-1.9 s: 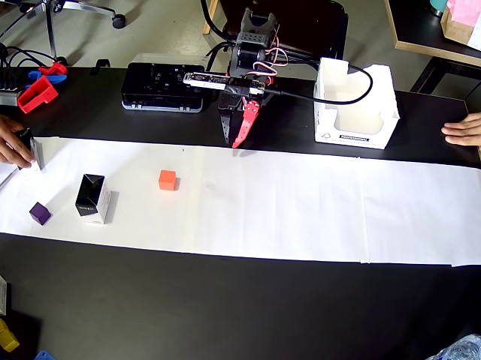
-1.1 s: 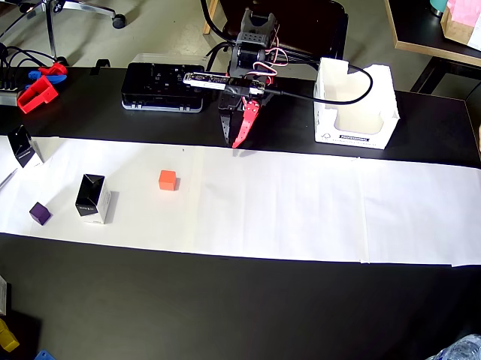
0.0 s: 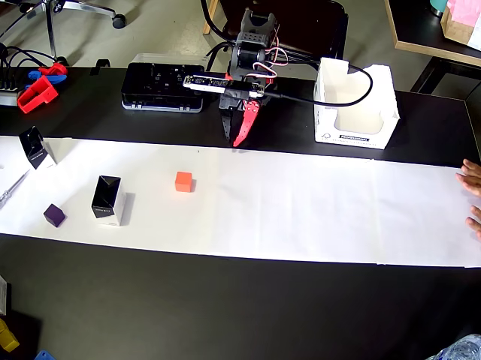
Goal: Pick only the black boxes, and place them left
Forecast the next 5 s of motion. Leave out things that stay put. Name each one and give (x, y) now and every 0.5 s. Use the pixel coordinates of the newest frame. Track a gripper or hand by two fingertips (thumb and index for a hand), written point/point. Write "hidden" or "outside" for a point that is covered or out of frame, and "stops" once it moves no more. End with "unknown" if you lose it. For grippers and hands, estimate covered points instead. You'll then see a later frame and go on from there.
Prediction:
black and white box: (109, 200) (124, 202) (136, 203) (146, 204) (160, 205) (174, 206) (182, 207) (183, 209) (207, 200) (281, 159) (353, 90)
black and white box: (38, 148) (51, 149) (60, 151) (68, 151) (80, 153) (92, 154) (103, 155) (115, 156) (129, 157) (142, 157) (156, 159)
black and white box: hidden hidden hidden hidden hidden hidden (3, 183) (9, 184) (19, 184) (29, 185) (42, 187)
orange cube: (183, 182) (199, 184) (210, 184) (220, 185) (234, 186) (247, 187) (261, 188) (273, 189) (287, 191) (301, 191) (316, 193)
purple cube: (54, 215) (68, 218) (79, 219) (88, 220) (101, 221) (114, 222) (127, 223) (140, 224) (154, 226) (168, 227) (183, 229)
clear screwdriver with red cap: (5, 197) (16, 199) (26, 200) (34, 201) (45, 202) (56, 203) (68, 205) (79, 206) (92, 207) (105, 209) (119, 210)
wooden knife: hidden (0, 166) (0, 166) (0, 164) (10, 164) (19, 164) (29, 164) (39, 165) (50, 165) (61, 166) (73, 168)
hand on the right: (464, 160)/(457, 175) (470, 173)/(462, 186) (472, 181)/(464, 189) (478, 187)/(472, 192) (474, 180)/(467, 189) (470, 172)/(462, 186) (468, 162)/(459, 179) (468, 150)/(460, 164) (470, 155)/(460, 169) (479, 160)/(470, 175) (479, 146)/(473, 157)
gripper: (232, 144)/(232, 144) (230, 133)/(254, 137) (203, 125)/(256, 139) (171, 140)/(225, 158) (170, 157)/(223, 171) (158, 177)/(211, 191) (158, 198)/(210, 210) (176, 220)/(199, 225) (203, 209)/(221, 213) (278, 170)/(298, 173) (351, 106)/(369, 101)

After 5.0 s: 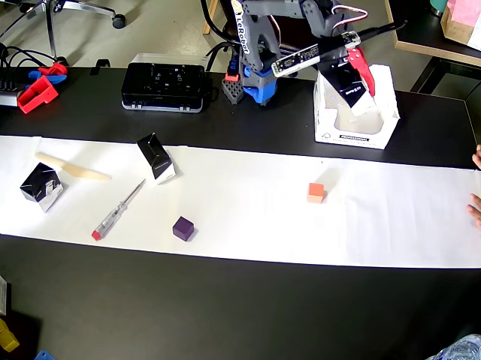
black and white box: (353, 90) (362, 94) (370, 97) stops
black and white box: (156, 159) (169, 160) (181, 161) (193, 162) (204, 163) (216, 164) (226, 165) (237, 166) (238, 171) (256, 170) (282, 142)
black and white box: (42, 187) (53, 189) (65, 190) (75, 191) (86, 193) (96, 193) (106, 195) (117, 195) (129, 197) (141, 199) (156, 200)
orange cube: (316, 193) (328, 194) (341, 195) (352, 196) (363, 197) (374, 198) (383, 199) (393, 200) (403, 202) (414, 203) (426, 203)
purple cube: (183, 229) (197, 230) (211, 231) (224, 233) (236, 234) (248, 235) (259, 236) (271, 237) (283, 239) (297, 240) (311, 240)
clear screwdriver with red cap: (119, 210) (132, 211) (145, 213) (157, 214) (168, 215) (179, 216) (190, 218) (201, 219) (205, 224) (212, 229) (226, 229)
wooden knife: (73, 168) (84, 169) (95, 170) (106, 171) (117, 172) (127, 172) (136, 174) (147, 175) (157, 177) (169, 178) (183, 178)
hand on the right: (479, 146)/(473, 157) (479, 155)/(475, 163) (479, 164)/(476, 170) (478, 153)/(473, 159) (478, 149)/(470, 158) (479, 162)/(474, 166) (479, 147)/(474, 155) (479, 151)/(473, 160) (479, 173)/(475, 173) (479, 201)/(473, 191) (476, 150)/(468, 157)
gripper: (351, 106)/(369, 101) (361, 90)/(378, 87) (360, 94)/(390, 93) (349, 87)/(393, 69) (270, 101)/(323, 93) (223, 134)/(276, 136) (211, 156)/(262, 159) (220, 164)/(267, 160) (225, 172)/(238, 170) (250, 177)/(264, 177) (275, 140)/(289, 139)

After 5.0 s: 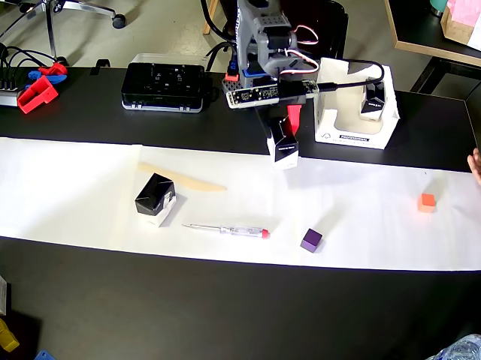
black and white box: (282, 142) (329, 109) (360, 78) (359, 94) (353, 115) (349, 117) stops
black and white box: (156, 200) (167, 200) (181, 202) (194, 203) (206, 203) (218, 204) (228, 205) (239, 206) (253, 206) (266, 208) (277, 209)
orange cube: (426, 203) (435, 203) (446, 204) (456, 205) (465, 206) (472, 207) (475, 249) (470, 310) stops
purple cube: (311, 240) (323, 241) (336, 241) (349, 243) (360, 244) (371, 244) (381, 245) (390, 245) (402, 246) (413, 245) (425, 246)
clear screwdriver with red cap: (226, 229) (238, 230) (251, 231) (264, 233) (277, 233) (288, 234) (298, 235) (308, 235) (321, 236) (334, 236) (346, 236)
wooden knife: (183, 178) (193, 179) (206, 180) (218, 181) (230, 182) (241, 182) (251, 183) (260, 184) (273, 185) (285, 185) (296, 186)
hand on the left: outside outside outside (2, 30)/(15, 30) (3, 37)/(26, 20) outside outside outside outside outside outside
hand on the right: (476, 150)/(468, 157) (479, 156)/(474, 164) (479, 204)/(478, 192) (478, 143)/(472, 149) (479, 160)/(475, 164) (477, 197)/(473, 192) (477, 191)/(473, 188) (479, 148)/(476, 158) outside outside outside
gripper: (275, 140)/(289, 139) (319, 107)/(334, 105) (350, 79)/(364, 75) (349, 91)/(362, 91) (366, 84)/(415, 82) (345, 92)/(397, 97) (301, 117)/(354, 131) (246, 124)/(297, 143) (232, 164)/(284, 183) (239, 185)/(288, 206) (262, 205)/(306, 222)

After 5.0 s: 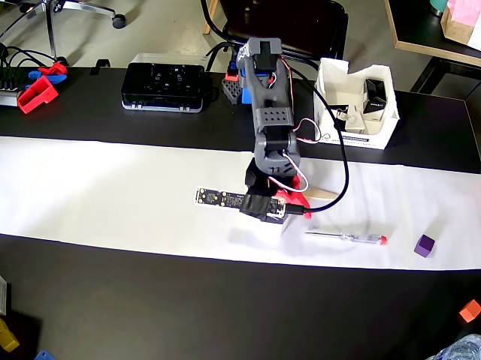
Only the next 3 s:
black and white box: (277, 209) (296, 197) (341, 129) (366, 76) (355, 78) (348, 83) (347, 90)
purple cube: (425, 246) (437, 246) (447, 246) (453, 265) (455, 284) (456, 295) (456, 295)
clear screwdriver with red cap: (346, 236) (359, 237) (371, 238) (385, 239) (399, 240) (412, 240) (418, 240)
wooden knife: (296, 186) (310, 187) (322, 187) (336, 188) (349, 189) (362, 190) (369, 191)
gripper: (262, 205)/(306, 222) (282, 195)/(299, 201) (333, 145)/(353, 145) (359, 82)/(377, 75) (336, 77)/(351, 73) (339, 86)/(372, 80) (342, 88)/(372, 66)

